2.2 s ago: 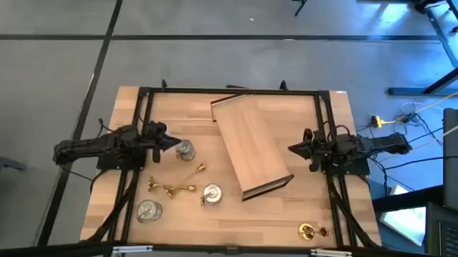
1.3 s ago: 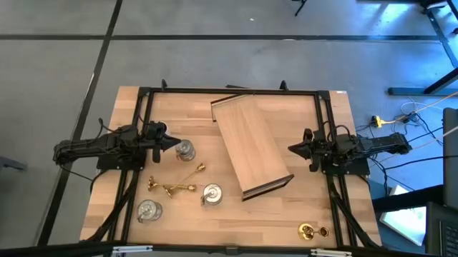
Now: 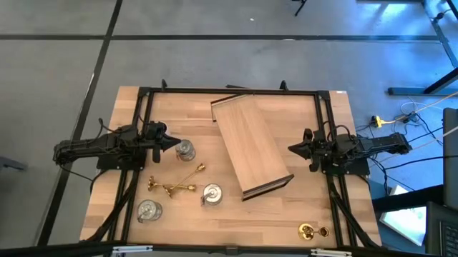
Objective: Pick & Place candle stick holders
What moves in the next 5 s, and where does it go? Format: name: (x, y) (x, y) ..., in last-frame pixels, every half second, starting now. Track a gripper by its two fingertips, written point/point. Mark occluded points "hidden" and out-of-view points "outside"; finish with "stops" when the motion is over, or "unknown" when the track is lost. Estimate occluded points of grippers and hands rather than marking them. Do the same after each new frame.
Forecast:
robot's left gripper: (181, 142)/(181, 142) (181, 142)/(181, 142) (181, 142)/(181, 142) (181, 142)/(181, 142) (175, 119)/(175, 119) (167, 108)/(167, 108) (170, 111)/(170, 111) (169, 110)/(169, 110) (170, 112)/(170, 112) (173, 115)/(173, 114) (173, 116)/(173, 116)
robot's right gripper: (288, 149)/(288, 148) (288, 149)/(288, 148) (288, 149)/(288, 148) (289, 141)/(289, 141) (294, 129)/(294, 129) (318, 108)/(318, 108) (320, 117)/(320, 117) (315, 113)/(315, 112) (276, 145)/(276, 145) (294, 157)/(294, 157) (295, 157)/(295, 157)

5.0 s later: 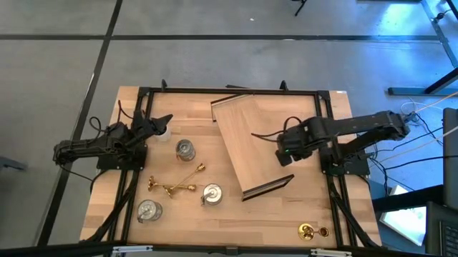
wooden shelf with black frame: (250, 145) (248, 145) (243, 146) stops
robot's left gripper: (173, 116)/(173, 116) (174, 116)/(174, 116) (181, 124)/(181, 124) (199, 123)/(199, 123) (216, 114)/(216, 114) (205, 106)/(205, 106) (211, 109)/(211, 109) (217, 108)/(217, 108) (203, 102)/(203, 102) (191, 125)/(191, 125) (193, 133)/(193, 133)
robot's right gripper: (295, 157)/(295, 157) (279, 160)/(280, 160) (274, 165)/(274, 164) (272, 166)/(272, 166) (269, 170)/(269, 170) (268, 170)/(268, 170) (267, 170)/(268, 169) (266, 171)/(267, 171) (275, 166)/(276, 165) (255, 138)/(256, 137) (227, 135)/(229, 128)

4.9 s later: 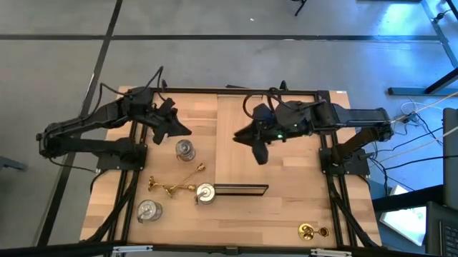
robot's left gripper: (192, 133)/(192, 133) (195, 141)/(195, 141) (206, 151)/(206, 151) (228, 182)/(228, 182) (222, 179)/(222, 179) (217, 183)/(217, 183) stops
robot's right gripper: (232, 139)/(233, 134) (223, 146)/(225, 138) (276, 167)/(282, 160) (316, 195)/(323, 190) (319, 221)/(328, 217) (312, 231)/(320, 227) (314, 233)/(323, 229) (310, 237)/(318, 232) (308, 236)/(315, 232) (312, 238)/(316, 235) (314, 234)/(316, 232)

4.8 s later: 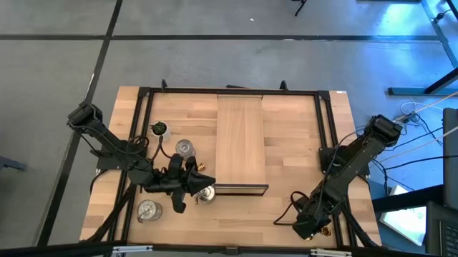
gold candlestick holder: (314, 232) (314, 232) (309, 226) (297, 210) (287, 196) (284, 190) (280, 188) (277, 187) (274, 183) (265, 178) (240, 166)
robot's left gripper: (215, 181)/(215, 181) (215, 181)/(215, 181) (216, 179)/(216, 179) (220, 172)/(220, 172) (235, 177)/(235, 178) (258, 182)/(260, 192) (268, 178)/(270, 188) (270, 179)/(271, 189) (267, 183)/(268, 184) (261, 177)/(262, 178) (231, 149)/(231, 149)
robot's right gripper: (314, 235)/(317, 232) (315, 234)/(316, 233) (308, 236)/(309, 235) (294, 220)/(295, 219) (286, 196)/(286, 196) (283, 192)/(283, 191) (275, 188)/(276, 187) (272, 186)/(273, 185) (270, 185)/(270, 184) (268, 142)/(268, 141) (295, 139)/(295, 137)

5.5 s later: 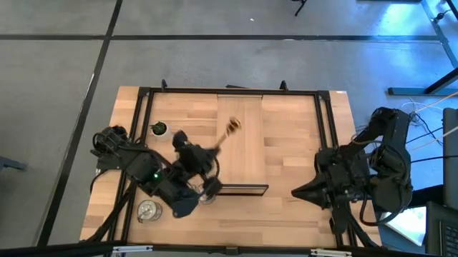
gold candlestick holder: (213, 153) (244, 176) (251, 177) (233, 157) (210, 125) (203, 107) (208, 100) (210, 103) (212, 105) (214, 106) (216, 107)
robot's left gripper: (220, 150)/(221, 151) (247, 179)/(247, 179) (257, 183)/(257, 184) (241, 167)/(241, 167) (216, 127)/(216, 128) (214, 119)/(213, 120) (219, 113)/(219, 113) (220, 114)/(220, 115) (221, 120)/(221, 121) stops
robot's right gripper: (292, 195)/(292, 193) (292, 200)/(291, 198) (295, 205)/(294, 203) (283, 187)/(283, 186) (247, 139)/(247, 138) (235, 116)/(235, 115) (227, 99)/(229, 93) (220, 101)/(222, 95) (215, 103)/(216, 98) (211, 105)/(212, 99) (210, 104)/(210, 103)

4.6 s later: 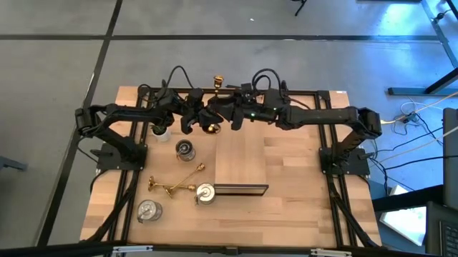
gold candlestick holder: (215, 106) (216, 108) (218, 109) (223, 109) (241, 105) (247, 116) (252, 128) (257, 136) (262, 131) (260, 115) (257, 105)
robot's left gripper: (222, 120)/(222, 121) (223, 121)/(222, 121) (222, 120)/(220, 121) (217, 118)/(211, 120) (216, 116)/(211, 118) (216, 117)/(212, 119) (218, 114)/(214, 117) (226, 101)/(223, 104) (231, 103)/(231, 106) stops
robot's right gripper: (210, 104)/(211, 99) (210, 104)/(210, 103) (210, 107)/(210, 106) (220, 102)/(220, 102) (237, 102)/(237, 101) (240, 117)/(240, 117) (233, 132)/(233, 131) (256, 134)/(256, 133) (260, 130)/(260, 129) (254, 114)/(254, 113) (254, 100)/(254, 100)

